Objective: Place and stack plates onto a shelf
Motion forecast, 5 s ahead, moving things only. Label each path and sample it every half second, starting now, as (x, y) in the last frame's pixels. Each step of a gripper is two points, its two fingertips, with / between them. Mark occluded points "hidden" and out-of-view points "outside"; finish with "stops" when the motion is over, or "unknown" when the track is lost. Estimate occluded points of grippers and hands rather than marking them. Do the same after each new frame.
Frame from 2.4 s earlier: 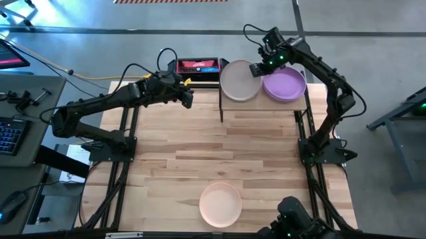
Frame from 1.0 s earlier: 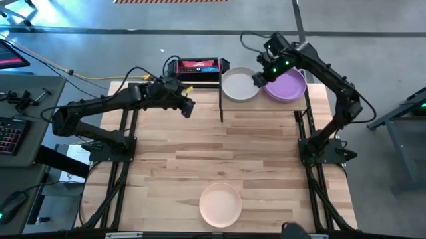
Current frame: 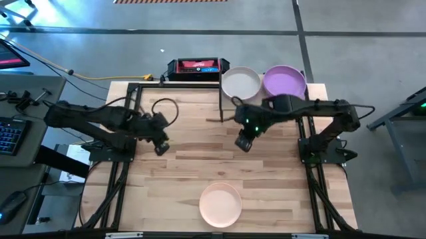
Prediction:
pale pink plate: (220, 205) (220, 205) (220, 205) (220, 205) (220, 205) (219, 206) (223, 205) (224, 190) (224, 167) (228, 125) (240, 90)
robot's left gripper: (167, 135)/(169, 138) (162, 141)/(164, 145) (161, 143)/(163, 147) (161, 143)/(163, 148) (161, 143)/(163, 147) (161, 143)/(163, 147) (161, 142)/(163, 146) (161, 141)/(163, 145) (163, 138)/(165, 142) (169, 126)/(172, 130) (181, 111)/(184, 114)
robot's right gripper: (240, 138)/(241, 136) (232, 165)/(234, 162) (229, 179)/(232, 173) (226, 186)/(228, 181) (226, 188)/(228, 183) (228, 187)/(229, 186) (233, 188)/(233, 188) (231, 177)/(231, 177) (235, 153)/(235, 153) (243, 114)/(243, 114) (260, 80)/(260, 80)

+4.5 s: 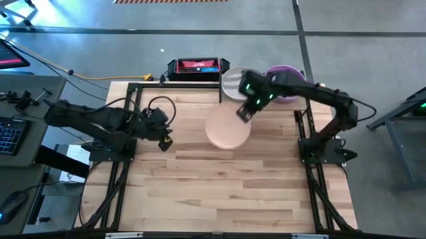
pale pink plate: (228, 125) (240, 90) (246, 65) (244, 58) (240, 72) (241, 77) (242, 79) stops
robot's left gripper: (169, 126)/(172, 130) (181, 111)/(184, 114) (183, 105)/(186, 108) stops
robot's right gripper: (243, 114)/(243, 114) (260, 80)/(260, 80) (264, 59)/(264, 59) (262, 57)/(262, 57) (256, 69)/(256, 69) (260, 74)/(260, 74) stops

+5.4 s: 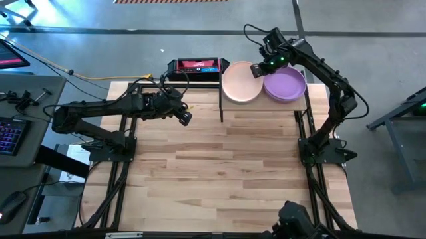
robot's left gripper: (183, 104)/(187, 107) (183, 105)/(187, 107) (183, 105)/(187, 107) (176, 97)/(179, 100) (157, 92)/(160, 94) (153, 100)/(156, 103) (162, 114)/(163, 116) (167, 123)/(167, 123) (170, 128)/(170, 128) stops
robot's right gripper: (258, 74)/(258, 74) (257, 74)/(258, 73) (256, 74)/(259, 73) (255, 75)/(257, 74) (261, 78)/(262, 75) (256, 95)/(256, 93) (261, 110)/(261, 108) (263, 127)/(262, 125) (260, 132)/(259, 130) (256, 133)/(256, 131) (256, 136)/(257, 134)

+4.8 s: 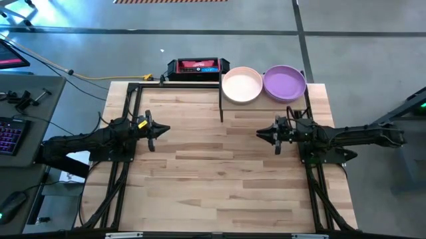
robot's right gripper: (256, 134)/(256, 132) (257, 137)/(257, 135) (258, 137)/(258, 135) (266, 132)/(265, 130) (272, 129)/(272, 127) (267, 136)/(267, 134) stops

